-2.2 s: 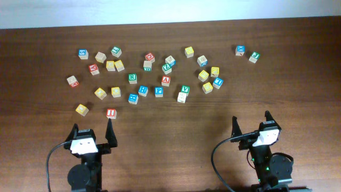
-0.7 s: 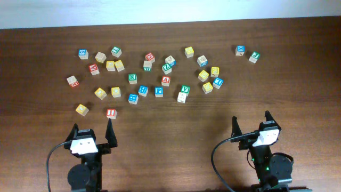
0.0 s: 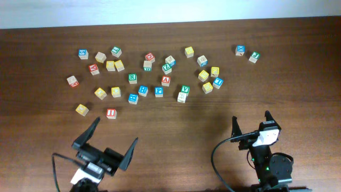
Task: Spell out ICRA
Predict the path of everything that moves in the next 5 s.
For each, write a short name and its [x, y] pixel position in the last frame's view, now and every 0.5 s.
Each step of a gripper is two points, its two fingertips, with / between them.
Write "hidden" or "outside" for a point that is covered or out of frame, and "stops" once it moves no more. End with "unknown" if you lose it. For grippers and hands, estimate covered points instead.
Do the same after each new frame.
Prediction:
robot's left gripper: [99, 116]/[132, 133] [114, 82]/[138, 109] [112, 104]/[138, 108] [118, 116]/[146, 117] [123, 119]/[149, 120] [141, 128]/[166, 130] [147, 133]/[175, 134] [132, 113]/[159, 110] [87, 111]/[112, 99] [88, 113]/[113, 102] [97, 114]/[122, 105]

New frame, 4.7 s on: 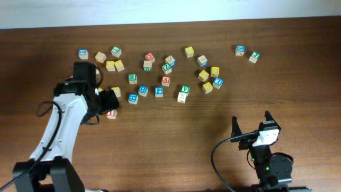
robot's left gripper: [89, 114]/[114, 103] [103, 116]/[125, 110] [107, 113]/[124, 111] [110, 116]/[121, 115] [112, 115]/[118, 115] [114, 111]/[120, 110] [157, 126]/[163, 126] [159, 131]/[166, 129] [147, 124]/[153, 123] [146, 122]/[152, 121] [150, 124]/[156, 123]

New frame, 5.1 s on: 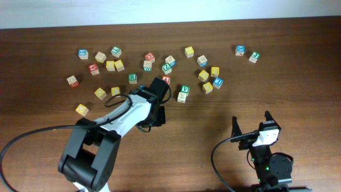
robot's left gripper: [150, 124]/[157, 123] [143, 124]/[164, 123] [127, 99]/[153, 93] [80, 107]/[103, 91] [87, 91]/[109, 82] [103, 82]/[122, 77] [107, 84]/[127, 81] [109, 85]/[128, 83] [107, 89]/[124, 87] [110, 89]/[125, 87] [113, 94]/[124, 92]

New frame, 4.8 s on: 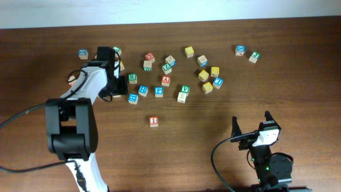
yellow letter C block: [116, 92] [118, 92] [123, 95] [154, 104] [184, 114] [184, 131] hidden hidden [168, 119] hidden hidden
robot's left gripper: [112, 93]/[126, 92] [115, 93]/[122, 93] [115, 94]/[120, 93] [132, 80]/[138, 79] [181, 111]/[187, 112] [182, 135]/[188, 135] [167, 120]/[174, 120] [163, 116]/[170, 116] [160, 112]/[172, 113] [164, 115]/[172, 116] [163, 119]/[169, 120]

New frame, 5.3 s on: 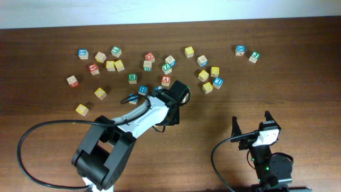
green letter R block: [133, 78] [133, 78] [133, 78] [133, 78] [133, 78] [133, 78] [133, 78] [133, 78] [133, 78] [131, 77] [166, 97]
robot's left gripper: [162, 120]/[168, 120] [161, 124]/[168, 123] [161, 123]/[171, 122] [161, 118]/[172, 118] [149, 76]/[162, 74] [109, 87]/[133, 81] [118, 71]/[139, 66] [126, 79]/[137, 77] [129, 79]/[135, 78] [127, 79]/[132, 79] [175, 104]/[180, 103]

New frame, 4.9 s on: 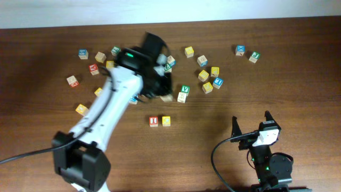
green letter R block: [166, 97] hidden hidden hidden hidden hidden hidden [179, 121] stops
robot's left gripper: [164, 94]/[169, 93] [182, 118]/[186, 117] [177, 118]/[182, 118] [174, 119]/[183, 118] [173, 113]/[185, 111] [163, 85]/[175, 82] [69, 105]/[92, 89] [68, 113]/[90, 94] [98, 104]/[123, 93] [86, 104]/[110, 91] [86, 104]/[110, 91]
robot's right gripper: [234, 117]/[261, 113] [234, 117]/[261, 113] [234, 117]/[261, 113] [234, 117]/[261, 113] [234, 117]/[261, 113] [234, 117]/[261, 113] [234, 117]/[261, 113] [234, 117]/[261, 113] [234, 117]/[261, 113] [234, 117]/[261, 113] [217, 128]/[240, 111]

